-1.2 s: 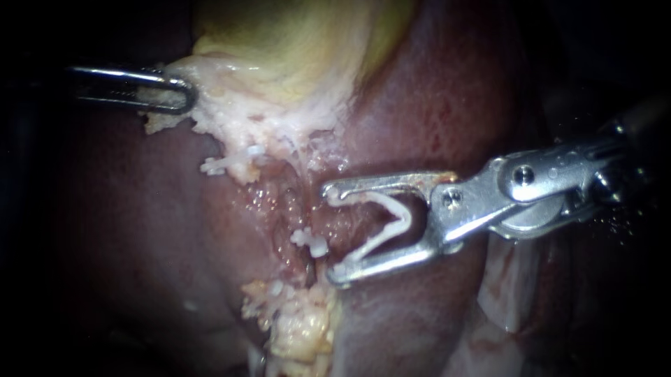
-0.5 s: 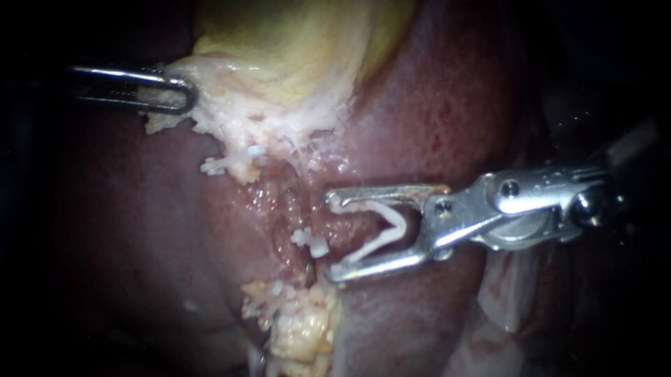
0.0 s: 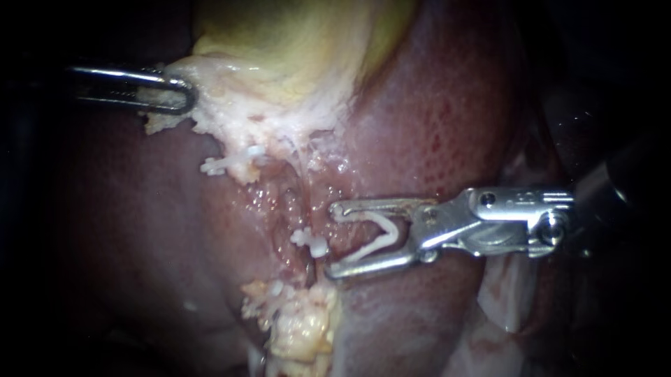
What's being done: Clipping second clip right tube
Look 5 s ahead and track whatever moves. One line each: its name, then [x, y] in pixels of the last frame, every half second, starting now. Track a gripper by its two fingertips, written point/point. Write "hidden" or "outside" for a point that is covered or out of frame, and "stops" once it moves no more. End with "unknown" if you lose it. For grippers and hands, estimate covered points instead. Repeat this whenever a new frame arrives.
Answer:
white V-shaped surgical clip: [368, 234] [350, 234] [331, 234] [316, 232] [312, 232] [316, 229] [318, 228] [316, 231] [311, 235] [309, 242] [307, 248]
white locking clip: [310, 243] [309, 242] [306, 241] hidden hidden hidden hidden hidden [316, 261] [316, 266] [317, 271]
right gripper: [331, 207]/[327, 272] [320, 209]/[311, 270] [302, 212]/[292, 267] [287, 214]/[275, 264] [282, 217]/[268, 264] [285, 217]/[276, 257] [286, 217]/[280, 253] [283, 220]/[278, 255] [273, 224]/[270, 256] [268, 235]/[267, 256] [265, 246]/[265, 256]

